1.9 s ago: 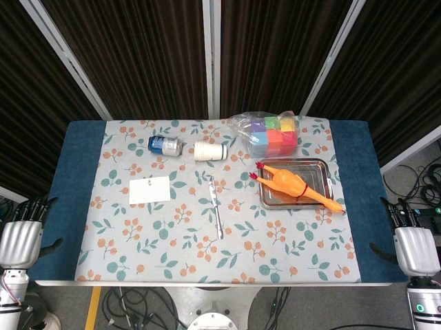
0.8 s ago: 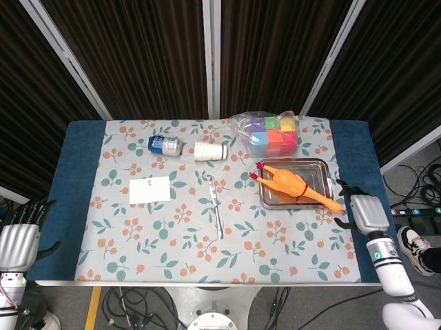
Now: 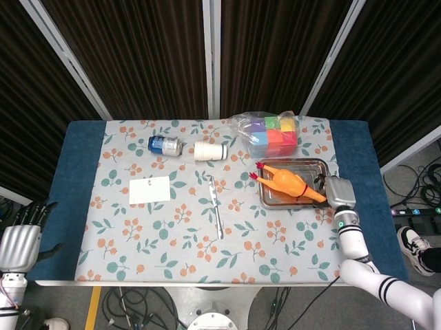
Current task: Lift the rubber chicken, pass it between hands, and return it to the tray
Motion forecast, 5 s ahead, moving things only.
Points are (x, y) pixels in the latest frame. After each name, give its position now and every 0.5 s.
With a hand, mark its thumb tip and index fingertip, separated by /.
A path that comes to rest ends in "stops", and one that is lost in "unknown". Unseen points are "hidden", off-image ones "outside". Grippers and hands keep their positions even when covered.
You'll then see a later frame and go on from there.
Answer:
orange rubber chicken: (296, 187) (294, 183) (290, 178) (269, 187) (238, 194) (216, 193) (207, 197) (203, 199) (202, 200) stops
left hand: (62, 244)/(57, 202) (62, 244)/(58, 202) (69, 236)/(65, 193) (94, 216)/(92, 170) (132, 203)/(136, 157) (162, 209)/(173, 168) (175, 220)/(189, 185) (179, 222)/(191, 190) (181, 219)/(187, 194) (183, 216)/(185, 194) (181, 214)/(185, 193)
right hand: (314, 203)/(314, 181) (308, 198)/(310, 179) (309, 191)/(307, 173) (290, 194)/(283, 174) (252, 197)/(242, 180) (224, 196)/(212, 183) (212, 203)/(200, 189) (207, 204)/(194, 191) (206, 206)/(193, 193) (207, 208)/(195, 196) (207, 209)/(196, 196)

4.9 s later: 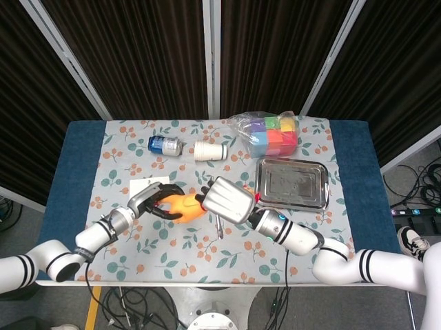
orange rubber chicken: (203, 204) (205, 201) (205, 201) (201, 200) (199, 201) (197, 206) (201, 206) (216, 201) (252, 189) (296, 182) (298, 184)
left hand: (182, 215)/(184, 194) (178, 208)/(191, 184) (184, 217)/(199, 192) (184, 224)/(198, 193) (186, 224)/(195, 196) (185, 215)/(186, 196) (185, 214)/(186, 195) (175, 214)/(179, 178) (164, 213)/(168, 172) (157, 214)/(158, 172) (156, 214)/(157, 173)
right hand: (207, 209)/(196, 197) (207, 207)/(195, 194) (208, 205)/(197, 192) (204, 204)/(194, 189) (202, 205)/(191, 191) (200, 212)/(189, 202) (205, 212)/(194, 201) (225, 204)/(214, 191) (267, 196)/(264, 181) (313, 193)/(314, 179) (314, 195)/(317, 182)

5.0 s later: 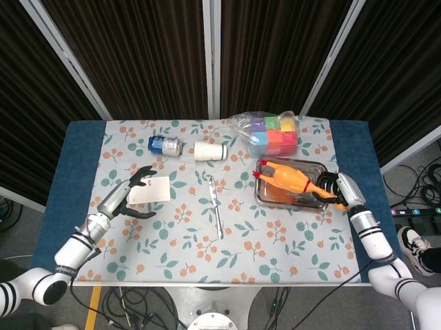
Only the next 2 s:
left hand: (156, 214)/(157, 173) (155, 214)/(156, 173) (150, 213)/(150, 171) (117, 214)/(115, 171) (80, 219)/(74, 173)
right hand: (314, 195)/(317, 182) (315, 200)/(320, 171) (320, 202)/(324, 162) (344, 209)/(346, 169) (371, 223)/(374, 185)

